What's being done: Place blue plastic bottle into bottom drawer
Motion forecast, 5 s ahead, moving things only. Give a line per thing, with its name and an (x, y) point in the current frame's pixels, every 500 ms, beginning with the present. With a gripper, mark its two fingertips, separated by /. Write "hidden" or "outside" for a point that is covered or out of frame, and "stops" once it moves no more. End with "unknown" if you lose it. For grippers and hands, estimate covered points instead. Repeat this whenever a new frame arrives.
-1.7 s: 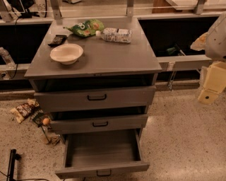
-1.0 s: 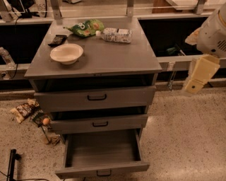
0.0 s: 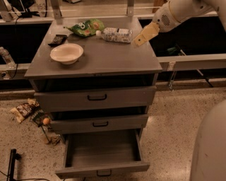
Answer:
robot gripper: (134, 46)/(133, 40) (136, 45)/(135, 39) (135, 46)/(134, 39) (133, 48)/(131, 41) (131, 51)/(129, 43) (124, 50)/(123, 42) (117, 49)/(117, 42) (112, 44)/(113, 37) (112, 41)/(112, 34) (113, 35)/(113, 28) (113, 38)/(113, 31)

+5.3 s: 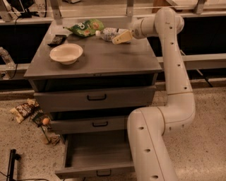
robot gripper: (113, 42)/(114, 35) (114, 43)/(114, 35) (114, 43)/(115, 35) (113, 38)/(115, 31) (113, 31)/(116, 25) (113, 29)/(115, 23) (112, 33)/(114, 27) (112, 35)/(114, 28) (113, 36)/(115, 29) (114, 37)/(116, 30) (115, 37)/(117, 30)

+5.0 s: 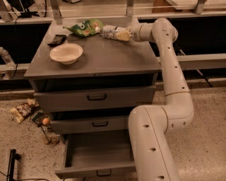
clear plastic water bottle: (114, 33) (112, 34) (109, 34) (109, 31) (109, 26) (109, 24) (110, 23) (114, 16) (115, 13) (115, 12) (117, 10)
robot gripper: (115, 37)/(117, 30) (113, 38)/(115, 31) (111, 38)/(113, 31) (113, 34)/(114, 27) (114, 28)/(114, 21) (112, 26)/(113, 19) (112, 25)/(113, 18) (114, 18)/(116, 11) (115, 14)/(117, 8) (115, 12)/(117, 6) (117, 9)/(119, 3)

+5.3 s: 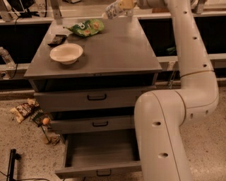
clear plastic water bottle: (118, 8) hidden hidden (121, 16) (121, 15) (115, 17) (110, 20) (110, 26) (115, 33) (121, 37) (127, 35)
robot gripper: (119, 6)/(120, 1) outside outside (117, 16)/(124, 11) (117, 16)/(125, 11) (112, 17)/(118, 12) (109, 20)/(114, 15) (107, 22)/(112, 17) (107, 20)/(112, 15) (106, 19)/(112, 14) outside

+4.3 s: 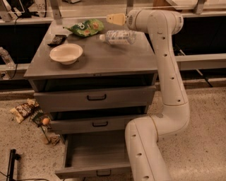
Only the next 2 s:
clear plastic water bottle: (119, 37) (125, 35) (131, 33) (135, 32) (133, 34)

